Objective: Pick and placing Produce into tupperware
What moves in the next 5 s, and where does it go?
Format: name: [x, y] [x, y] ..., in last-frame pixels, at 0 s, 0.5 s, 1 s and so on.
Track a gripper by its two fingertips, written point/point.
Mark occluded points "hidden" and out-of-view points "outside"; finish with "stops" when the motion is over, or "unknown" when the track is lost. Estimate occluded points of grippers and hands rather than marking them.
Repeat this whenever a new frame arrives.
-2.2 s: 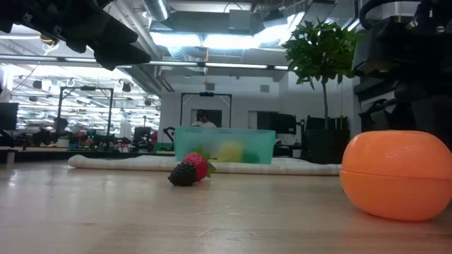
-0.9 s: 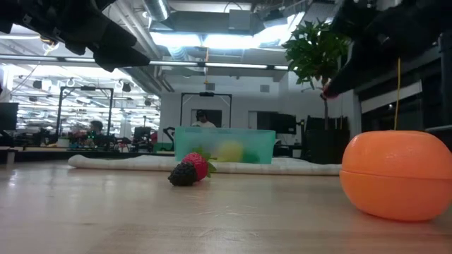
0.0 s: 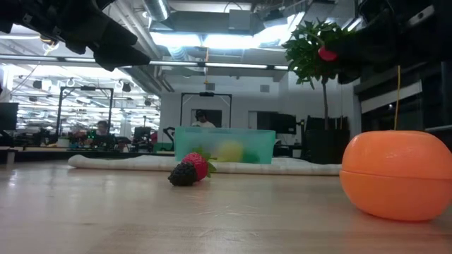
red cherry: [328, 52] [323, 55] [318, 61] [308, 66] [272, 75] [234, 79] [231, 96] [236, 102] [239, 106] hidden hidden
robot's left gripper: [149, 60]/[135, 42] [149, 60]/[135, 42] [149, 61]/[135, 43] [148, 62]/[134, 45] [149, 68]/[136, 54] [149, 68]/[136, 54] [150, 68]/[136, 55] [153, 72]/[148, 61] stops
robot's right gripper: [323, 50]/[315, 57] [317, 53]/[311, 60] [310, 60]/[307, 67] [302, 67]/[301, 73] [265, 72]/[266, 77] [225, 77]/[227, 80] [226, 100]/[228, 104] [231, 107]/[234, 109] [232, 110]/[235, 113] [234, 138]/[238, 139] [235, 139]/[239, 140]

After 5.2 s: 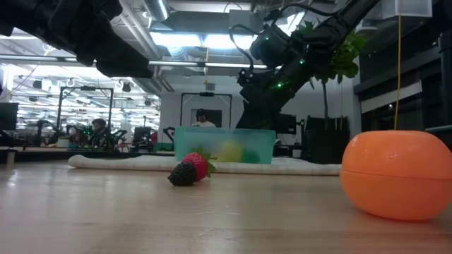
robot's left gripper: [153, 74]/[147, 64] [153, 74]/[147, 64] [153, 74]/[147, 63] [148, 71]/[135, 55] [157, 87]/[146, 72] [179, 103]/[186, 87] [183, 112]/[205, 104] [182, 139]/[210, 136] [193, 136]/[222, 129] [187, 149]/[217, 145] [185, 174]/[216, 177]
robot's right gripper: [234, 138]/[238, 138] [236, 109]/[242, 114] [269, 69]/[267, 77] [291, 76]/[286, 82] [294, 70]/[288, 78] [321, 58]/[312, 68] [328, 57]/[318, 68] [329, 59]/[319, 69] stops

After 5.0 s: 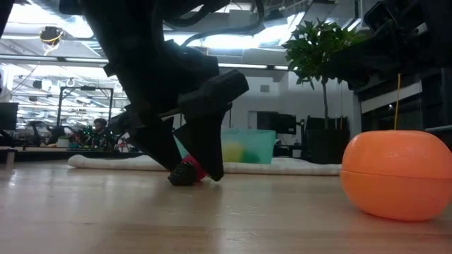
red strawberry: [196, 167] [192, 165] [188, 162] [180, 143] [160, 70] [155, 61] [150, 52] [151, 51] [162, 63] [171, 78] [183, 90]
robot's left gripper: [185, 174]/[216, 177] [185, 175]/[213, 178] [191, 175]/[205, 176] [186, 158]/[199, 158] [162, 62]/[168, 56] [140, 59]/[143, 50] [154, 46]/[148, 30] [162, 48]/[156, 33] [173, 67]/[175, 59] [179, 79]/[183, 73] [186, 93]/[191, 88]
robot's right gripper: [329, 60]/[319, 70] [329, 60]/[319, 70] [329, 60]/[319, 70] [330, 65]/[320, 75] [330, 68]/[320, 77] [330, 68]/[320, 77] [330, 68]/[320, 77] [331, 70]/[320, 78] [321, 75]/[317, 83] [318, 78]/[316, 85] [318, 78]/[316, 84]

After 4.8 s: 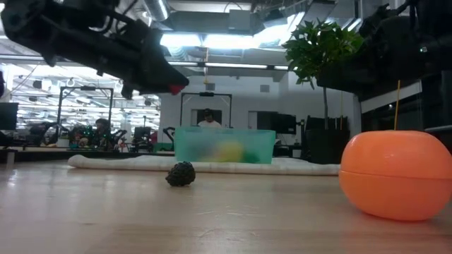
red strawberry: [176, 87] [194, 94] [209, 100] [208, 100] [207, 108] [211, 130] [212, 141] hidden hidden hidden hidden
robot's left gripper: [182, 88]/[187, 83] [199, 95]/[205, 92] [214, 101]/[219, 99] [212, 104]/[217, 101] [211, 109]/[216, 107] [220, 131]/[224, 129] [220, 143]/[225, 141] [217, 142]/[224, 141] [218, 107]/[223, 104] [189, 68]/[191, 61] [166, 44]/[167, 35]
robot's right gripper: [318, 78]/[316, 85] [311, 79]/[312, 85] [307, 85]/[309, 88] [304, 86]/[307, 90] [303, 87]/[307, 90] [303, 87]/[307, 90] [303, 87]/[307, 91] [304, 88]/[307, 91] [303, 87]/[307, 90] [303, 82]/[304, 86] [301, 72]/[299, 79]

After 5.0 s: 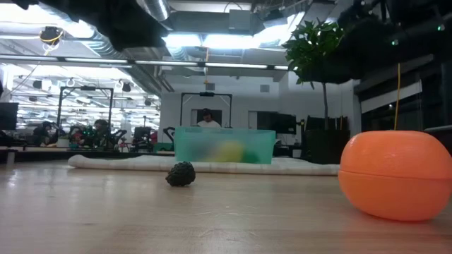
plastic orange: [398, 175] [398, 175] [398, 175] [398, 175] [398, 175] [398, 175] [398, 175] [399, 176] [402, 176] [388, 155] [374, 133]
robot's left gripper: [166, 44]/[167, 35] [159, 35]/[157, 24] [145, 25]/[139, 12] [129, 36]/[119, 21] [128, 36]/[118, 21] stops
robot's right gripper: [301, 72]/[299, 79] [344, 51]/[320, 66] [370, 52]/[331, 66] outside/[353, 71] outside/[342, 102] [451, 116]/[339, 119] [448, 200]/[341, 166] outside/[345, 197] outside/[342, 202] outside/[350, 209] [380, 186]/[336, 166]

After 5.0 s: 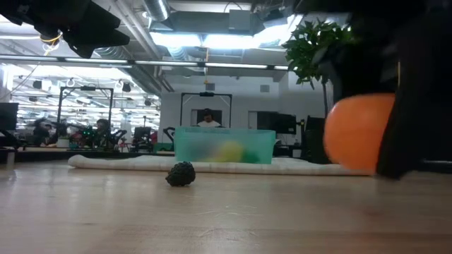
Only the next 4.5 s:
plastic orange: [374, 133] [340, 23] [354, 56] [323, 49] [306, 39] [287, 49] [272, 64] [275, 72] [260, 80] [249, 85]
robot's left gripper: [128, 39]/[117, 24] [126, 39]/[115, 23] [126, 40]/[114, 25] [126, 40]/[115, 25] [126, 40]/[115, 25] [145, 56]/[142, 48] [159, 67]/[153, 59] [165, 75]/[161, 69] [165, 86]/[163, 82] [166, 90]/[164, 86]
robot's right gripper: [380, 186]/[336, 166] [342, 42]/[316, 60] [351, 75]/[329, 88] [307, 68]/[294, 87] [287, 32]/[278, 57] [259, 54]/[262, 66] [252, 66]/[261, 75] [256, 75]/[269, 81] [244, 83]/[255, 90] [234, 90]/[246, 94]

